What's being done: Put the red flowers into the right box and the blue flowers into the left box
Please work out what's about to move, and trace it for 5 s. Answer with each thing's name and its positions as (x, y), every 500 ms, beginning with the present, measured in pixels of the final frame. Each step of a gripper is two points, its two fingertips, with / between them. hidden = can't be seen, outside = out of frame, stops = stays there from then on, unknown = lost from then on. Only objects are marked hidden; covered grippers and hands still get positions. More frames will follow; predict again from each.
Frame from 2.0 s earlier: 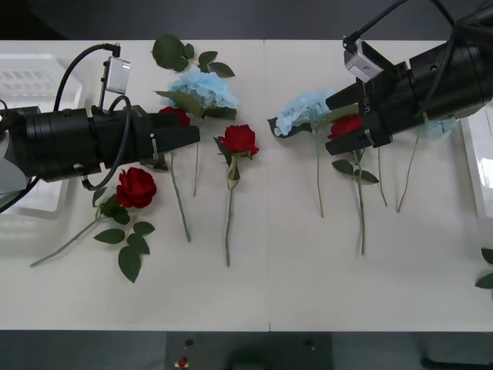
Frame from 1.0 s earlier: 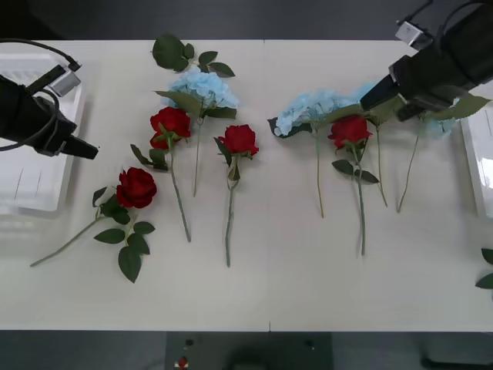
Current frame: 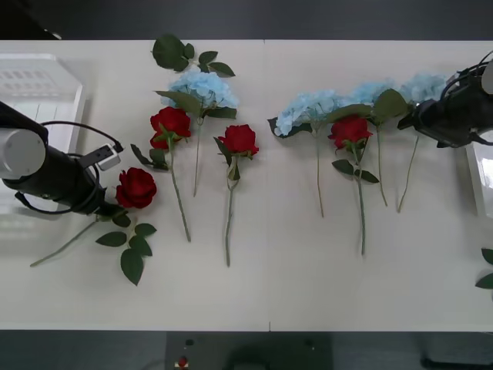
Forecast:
red rose: (112, 208) (111, 207) (129, 163) (148, 119) (190, 90) (251, 88) (278, 86) (278, 86) (279, 85) (287, 89) (292, 91)
blue hydrangea: (428, 117) (428, 117) (445, 113) (462, 109) (463, 108) (443, 123) (431, 130) stops
green leaf sprig: (130, 248) (131, 249) (147, 243) (162, 237) (184, 229) (191, 228) stops
robot's left gripper: (114, 210)/(95, 182) (123, 202)/(115, 191) (132, 196)/(131, 196) (156, 120)/(156, 120) (205, 69)/(205, 69) (268, 66)/(268, 66) (286, 74)/(285, 75) (286, 74)/(286, 74) (286, 72)/(286, 73) (292, 75)/(292, 75) (300, 79)/(300, 79)
robot's right gripper: (401, 127)/(435, 144) (399, 136)/(424, 148) (411, 148)/(411, 148) (454, 133)/(454, 134) (475, 129)/(475, 129) (442, 156)/(443, 156) (429, 163)/(448, 161) (431, 154)/(459, 148) (425, 154)/(435, 146) (351, 163)/(355, 151) (298, 168)/(304, 155)

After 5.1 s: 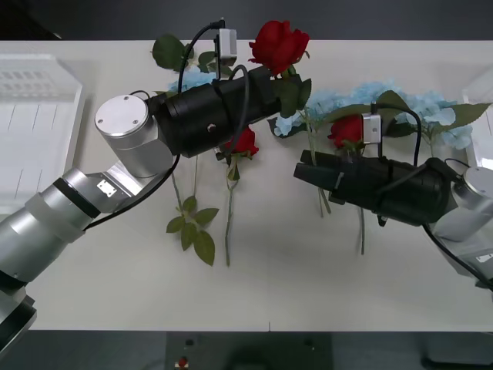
red rose: (293, 91) (293, 90) (295, 88) (364, 87) (468, 83) hidden hidden hidden hidden hidden hidden
red rose: (168, 151) (168, 151) (168, 151) (168, 151) (168, 151) (168, 151) (168, 151) (169, 153) (167, 150) (164, 129) (185, 99)
green leaf sprig: (193, 227) (193, 227) (193, 227) (193, 227) (193, 227) (193, 227) (193, 227) (198, 230) (184, 236) (171, 232) (174, 219)
robot's left gripper: (300, 79)/(300, 79) (300, 79)/(300, 79) (302, 78)/(287, 88) (214, 152)/(202, 152) (134, 168)/(117, 161) (142, 141)/(114, 148) (186, 137)/(152, 143) (190, 154)/(166, 156) (177, 156)/(177, 156) (155, 137)/(155, 137) (192, 107)/(192, 107)
robot's right gripper: (294, 166)/(300, 154) (282, 153)/(282, 153) (283, 152)/(283, 151) (337, 151)/(337, 150) (491, 141)/(491, 141) outside outside outside (463, 151)/outside (411, 171)/(442, 169) (428, 158)/(465, 156)

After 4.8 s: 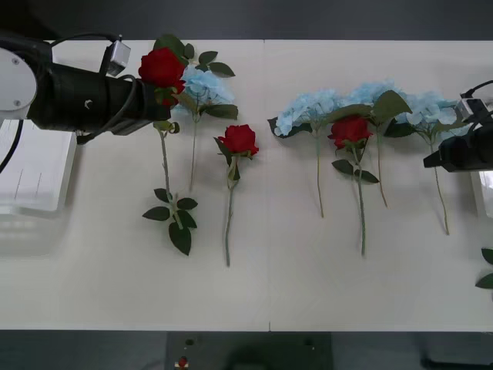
red rose: (163, 106) (220, 90) (276, 70) (295, 72) (295, 72) (295, 72) (294, 72) (293, 72) (297, 74) (313, 73) (454, 48)
robot's left gripper: (169, 113)/(169, 113) (228, 99)/(228, 99) (284, 73)/(284, 73) (302, 75)/(302, 76) (302, 75)/(302, 76) (302, 75)/(302, 76) (302, 75)/(302, 76) (302, 75)/(302, 76) (306, 73)/(297, 77) (252, 110)/(234, 120) (170, 117)/(146, 124)
robot's right gripper: (428, 163)/(464, 161) (417, 164)/(454, 161) (412, 159)/(448, 158) (406, 146)/(421, 147) (385, 150)/(391, 148) (335, 168)/(335, 164) (290, 168)/(293, 162) (285, 157)/(287, 155) (287, 154)/(287, 154) (307, 150)/(307, 150) (444, 112)/(445, 113)

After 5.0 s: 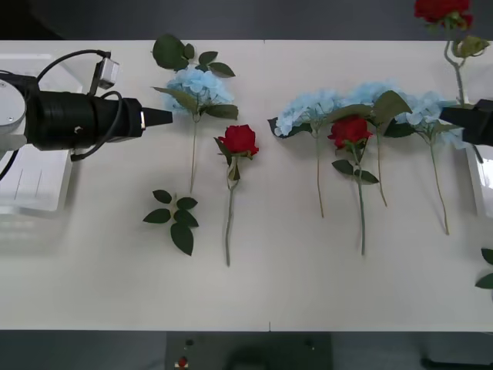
blue hydrangea: (198, 104) (198, 104) (198, 104) (198, 104) (197, 105) (195, 96) (142, 65) (36, 36) (14, 103) (6, 138) (12, 136)
blue hydrangea: (434, 130) (434, 130) (434, 130) (434, 130) (434, 130) (434, 130) (434, 130) (434, 130) (433, 130) (430, 118) (420, 79)
robot's left gripper: (170, 117)/(146, 124) (188, 106)/(156, 108) (206, 125)/(171, 124) (208, 126)/(173, 122) (200, 131)/(175, 129) (188, 131)/(188, 131) (169, 77)/(169, 77) outside outside outside (17, 162)/outside
robot's right gripper: (444, 112)/(445, 113) outside outside outside outside (471, 126)/outside (439, 146)/(485, 141) (415, 157)/(457, 152) (422, 162)/(438, 160) (420, 158)/(420, 158) (418, 104)/(418, 104)

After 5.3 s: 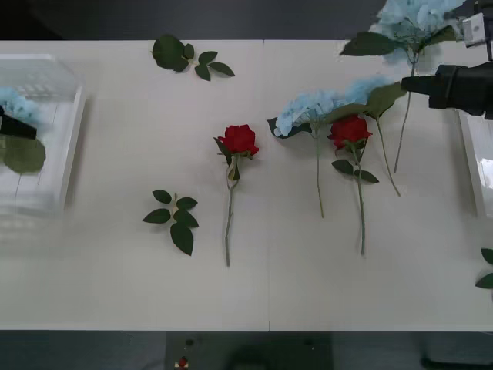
blue hydrangea: (411, 45) (322, 18) (261, 18) (243, 20) (241, 20) (241, 20) (212, 18) (110, 17) (43, 33) (23, 61) (3, 89)
robot's left gripper: (33, 134)/outside (106, 93)/(94, 96) (178, 156)/(172, 139) (228, 128)/(214, 109) (246, 97)/(241, 93) (245, 96)/(245, 96) (229, 99)/(229, 99) (110, 96)/(110, 96) (3, 75)/(2, 75) outside outside
robot's right gripper: (402, 82)/(402, 82) (311, 17)/(311, 17) (250, 13)/(250, 13) (230, 19)/(230, 19) (229, 19)/(229, 19) (229, 19)/(230, 20) (248, 27)/(262, 25) (298, 92)/(314, 71) (386, 127)/(409, 107) (397, 141)/(424, 121) (361, 139)/(389, 122)

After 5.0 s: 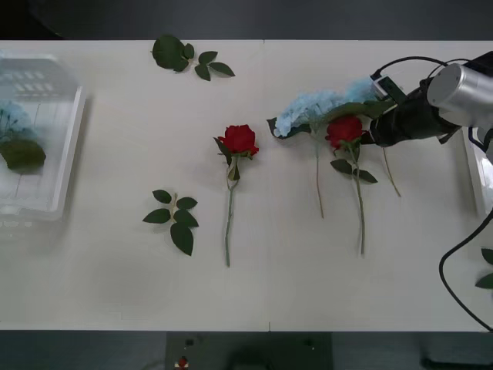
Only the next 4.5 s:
blue hydrangea: (3, 89) (10, 99) (18, 106) stops
blue hydrangea: (372, 113) (367, 114) (363, 115) (389, 55) (358, 19) (272, 18) (257, 15) (225, 16) (187, 18) (109, 22)
blue hydrangea: (312, 126) (307, 130) (303, 133) stops
robot's left gripper: outside (14, 181)/outside (18, 163)/outside (83, 108)/(62, 102) (191, 117)/(176, 111) (261, 125)/(237, 106) (291, 120)/(274, 109) (283, 112)/(283, 112) (245, 94)/(245, 94) (112, 115)/(112, 115)
robot's right gripper: (361, 139)/(389, 122) (368, 135)/(375, 131) (369, 132)/(369, 132) (389, 64)/(389, 64) (353, 28)/(353, 28) (263, 18)/(263, 18) (251, 18)/(251, 18) (251, 17)/(251, 17) (253, 26)/(262, 26) (289, 89)/(302, 68)

